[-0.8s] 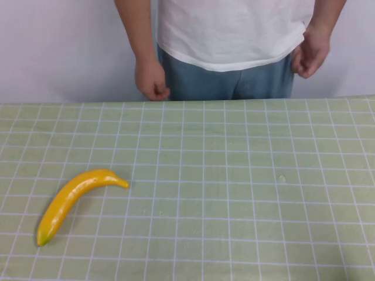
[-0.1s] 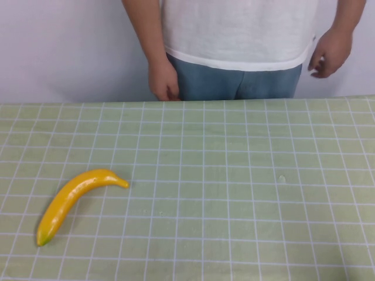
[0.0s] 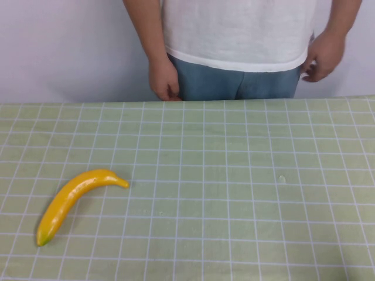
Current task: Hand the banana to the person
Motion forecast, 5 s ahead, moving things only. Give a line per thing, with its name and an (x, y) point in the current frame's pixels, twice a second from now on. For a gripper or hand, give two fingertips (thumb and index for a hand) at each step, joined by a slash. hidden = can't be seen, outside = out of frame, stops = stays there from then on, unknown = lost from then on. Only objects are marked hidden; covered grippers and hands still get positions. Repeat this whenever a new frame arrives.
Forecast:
yellow banana: (74, 194) (74, 194) (74, 194) (74, 194) (74, 194) (74, 194) (74, 170) (86, 89) (114, 61) (148, 85) (182, 109)
hand on the left: (175, 95)/(179, 100) (178, 96)/(178, 102) (181, 98)/(178, 103) (181, 98)/(178, 103) (182, 98)/(178, 103) (182, 96)/(180, 101) (187, 93)/(191, 98) (159, 106)/(190, 134) (145, 112)/(183, 148) (157, 104)/(180, 129) (169, 97)/(178, 109)
hand on the right: (302, 72)/(304, 79) (302, 75)/(304, 81) (301, 76)/(302, 83) (302, 78)/(303, 84) (302, 77)/(305, 83) (302, 74)/(304, 80) (300, 71)/(303, 78) (302, 70)/(303, 78) (304, 68)/(304, 77) (305, 66)/(304, 76) (306, 64)/(305, 76)
robot's left gripper: outside outside outside outside (4, 171)/(9, 172) (29, 205)/(61, 211) (50, 215)/(64, 218) (45, 117)/(61, 120) (122, 90)/(136, 99) (147, 125)/(159, 135) (138, 100)/(165, 116)

